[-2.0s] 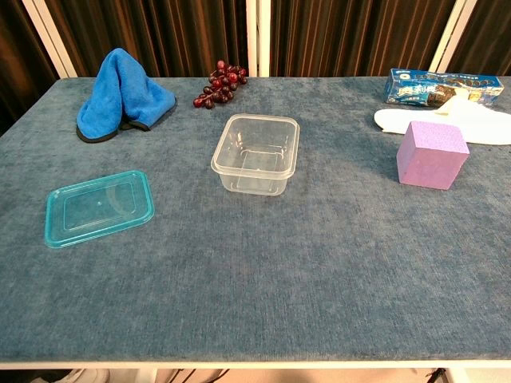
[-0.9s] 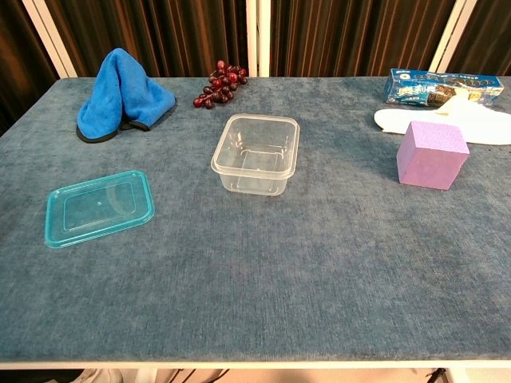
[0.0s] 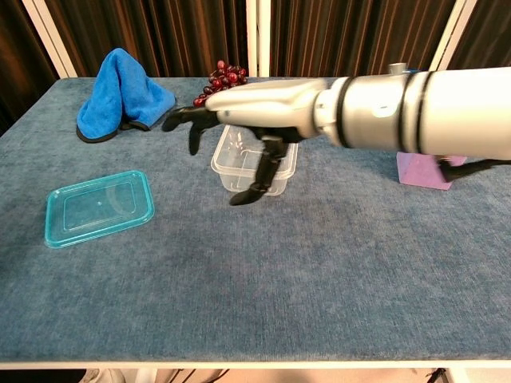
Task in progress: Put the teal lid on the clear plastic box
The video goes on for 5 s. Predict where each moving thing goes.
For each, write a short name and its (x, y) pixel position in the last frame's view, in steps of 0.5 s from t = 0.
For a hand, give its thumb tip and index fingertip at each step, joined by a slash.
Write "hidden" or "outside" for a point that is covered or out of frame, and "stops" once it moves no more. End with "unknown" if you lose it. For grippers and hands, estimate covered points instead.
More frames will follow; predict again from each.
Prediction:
clear plastic box: (256, 153) (275, 150) (298, 146) (311, 144) (311, 144) (284, 154) (278, 158) (277, 158) (260, 151) stops
left robot hand: outside outside outside outside outside outside outside (0, 199)/(38, 109) (66, 222)/(126, 129) (80, 232)/(135, 144) (48, 225)/(95, 141)
right robot hand: (230, 203)/(164, 129) (255, 208)/(190, 144) (314, 194)/(249, 132) (346, 153)/(294, 88) (352, 132)/(322, 87) (327, 136)/(295, 88) (370, 148)/(322, 78) (324, 180)/(281, 104) (302, 171)/(262, 92) (390, 117)/(359, 17) (459, 107)/(457, 0)

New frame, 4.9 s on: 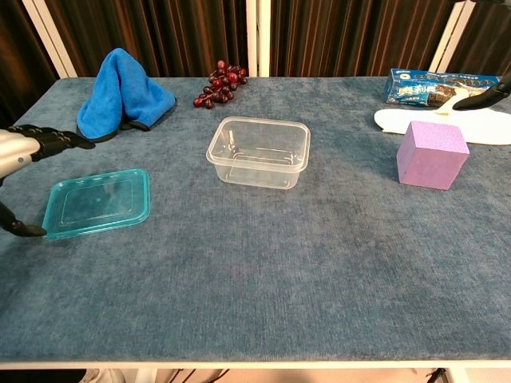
teal lid: (97, 203) (97, 203) (97, 203) (117, 205) (141, 207) (142, 207) (142, 208) (143, 211) (136, 169) (201, 112) (235, 122)
left robot hand: (46, 232)/(95, 146) (53, 200)/(93, 123) (41, 190)/(81, 114) (73, 190)/(112, 119) (106, 188)/(149, 111) (112, 238)/(161, 159) (116, 244)/(159, 170) (118, 246)/(160, 180) (108, 206)/(152, 136) (170, 147)/(217, 82) (208, 152)/(250, 95)
right robot hand: (453, 108)/(447, 0) (481, 107)/(493, 0) (496, 110)/(509, 0) (506, 113)/(509, 4) outside outside outside outside outside outside outside

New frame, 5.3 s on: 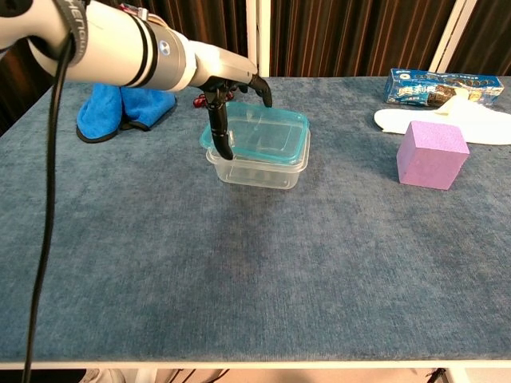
teal lid: (255, 132) (253, 132) (261, 136) (263, 140) (263, 142) (261, 142) stops
left robot hand: (232, 158)/(270, 107) (233, 158)/(264, 107) (244, 165)/(271, 112) (245, 168)/(271, 115) (245, 170)/(272, 117) (243, 170)/(270, 117) (240, 171)/(268, 118) (241, 167)/(274, 107) (231, 166)/(270, 108) (217, 178)/(257, 124) (214, 179)/(256, 124)

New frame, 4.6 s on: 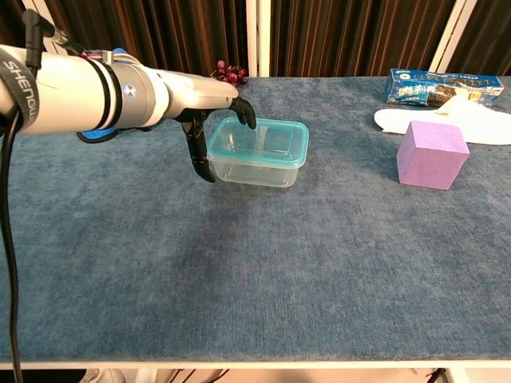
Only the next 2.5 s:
left robot hand: (214, 181)/(254, 128) (214, 178)/(256, 123) (196, 197)/(243, 145) (184, 212)/(232, 161) (148, 141)/(180, 81) outside

